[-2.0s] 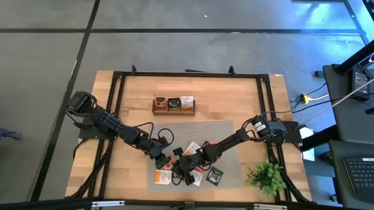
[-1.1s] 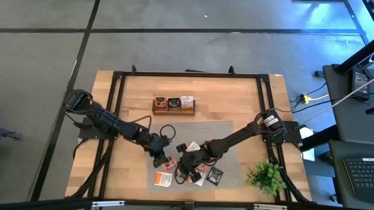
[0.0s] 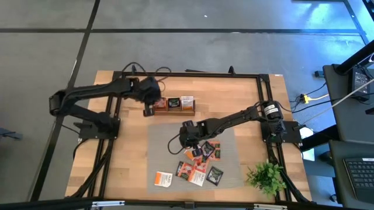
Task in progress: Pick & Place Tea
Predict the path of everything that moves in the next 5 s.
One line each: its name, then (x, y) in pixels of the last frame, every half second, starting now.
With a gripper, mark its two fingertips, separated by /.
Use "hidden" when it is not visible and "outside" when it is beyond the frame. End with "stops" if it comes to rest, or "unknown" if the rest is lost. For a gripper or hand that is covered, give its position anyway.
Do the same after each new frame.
robot's left gripper: (156, 101)/(156, 102) (158, 101)/(158, 101) (158, 99)/(158, 99) (157, 98)/(157, 98) (157, 97)/(157, 99) (154, 90)/(155, 94) (164, 103)/(165, 106) (181, 134)/(180, 138) (188, 149)/(187, 152) (188, 153)/(187, 156) (189, 154)/(188, 157)
robot's right gripper: (186, 143)/(185, 142) (186, 143)/(185, 142) (186, 143)/(185, 142) (186, 143)/(186, 142) (186, 143)/(186, 142) (186, 143)/(186, 142) (193, 144)/(192, 143) (196, 145)/(196, 144) (197, 148)/(197, 147) (194, 149)/(196, 144) (194, 149)/(197, 145)

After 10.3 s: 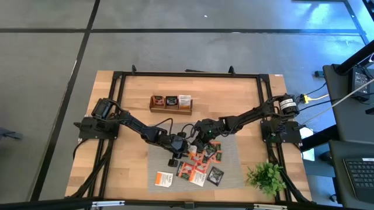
white and orange tea packet: (195, 151) (191, 128) (187, 106) (185, 102) stops
robot's left gripper: (188, 154)/(187, 157) (181, 150)/(180, 153) (169, 136)/(168, 140) (169, 134)/(169, 138) (169, 134)/(168, 137) (169, 134)/(168, 138) (169, 134)/(168, 138) (179, 137)/(178, 140) (193, 149)/(192, 152) (199, 149)/(198, 152) (199, 149)/(198, 152)
robot's right gripper: (191, 144)/(191, 144) (189, 133)/(189, 133) (186, 100)/(186, 100) (184, 101)/(184, 101) (185, 100)/(185, 100) (185, 101)/(185, 99) (186, 101)/(186, 98) (196, 136)/(196, 133) (208, 148)/(209, 145) (213, 145)/(215, 142) (209, 147)/(214, 139)

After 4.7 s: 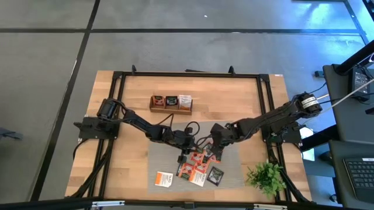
black tea packet: (209, 149) (209, 149) (209, 149) (209, 150) (209, 150) (209, 150) hidden hidden (174, 102) stops
robot's left gripper: (199, 148)/(199, 152) (198, 151)/(197, 154) (198, 151)/(197, 154) (198, 150)/(197, 154) (198, 150)/(197, 154) (197, 150)/(196, 154) (183, 143)/(182, 146) (168, 132)/(168, 135) (164, 131)/(163, 134) stops
robot's right gripper: (213, 146)/(217, 140) (209, 147)/(215, 140) (208, 152)/(213, 145) (208, 153)/(213, 148) (210, 151)/(211, 149) (210, 149)/(211, 149) (206, 135)/(206, 135) (189, 106)/(189, 106) (176, 99)/(176, 99) stops

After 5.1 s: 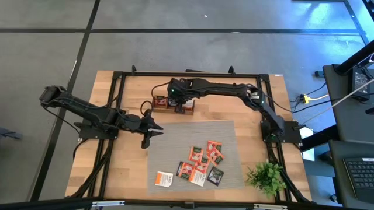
robot's left gripper: (163, 130)/(163, 133) (163, 130)/(163, 133) (167, 133)/(166, 137) (182, 141)/(182, 144) (192, 144)/(192, 147) (195, 144)/(195, 147) (195, 145)/(195, 148) (194, 146)/(195, 148) (193, 145)/(194, 147) (192, 148)/(193, 150) (195, 149)/(196, 151)
robot's right gripper: (177, 99)/(177, 98) (189, 118)/(189, 117) (201, 136)/(202, 135) (202, 142)/(202, 141) (201, 159)/(201, 158) (197, 164)/(197, 163) stops

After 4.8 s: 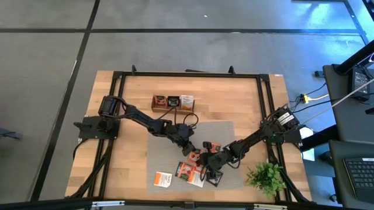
red tea packet: (195, 155) (195, 155) (195, 155) (195, 156) (189, 140) (171, 113) (162, 103) stops
robot's left gripper: (195, 149)/(196, 151) (194, 150)/(195, 152) (194, 151)/(195, 152) (195, 151)/(195, 151) (192, 139)/(192, 139) (170, 110)/(170, 110) (162, 99)/(162, 99) (159, 97)/(159, 97) (158, 96)/(158, 96) (159, 92)/(160, 95) (168, 104)/(168, 107)
robot's right gripper: (198, 164)/(198, 163) (198, 164)/(198, 163) (198, 164)/(198, 163) (198, 163)/(198, 162) (198, 163)/(198, 162) (197, 153)/(197, 152) (196, 149)/(196, 148) stops

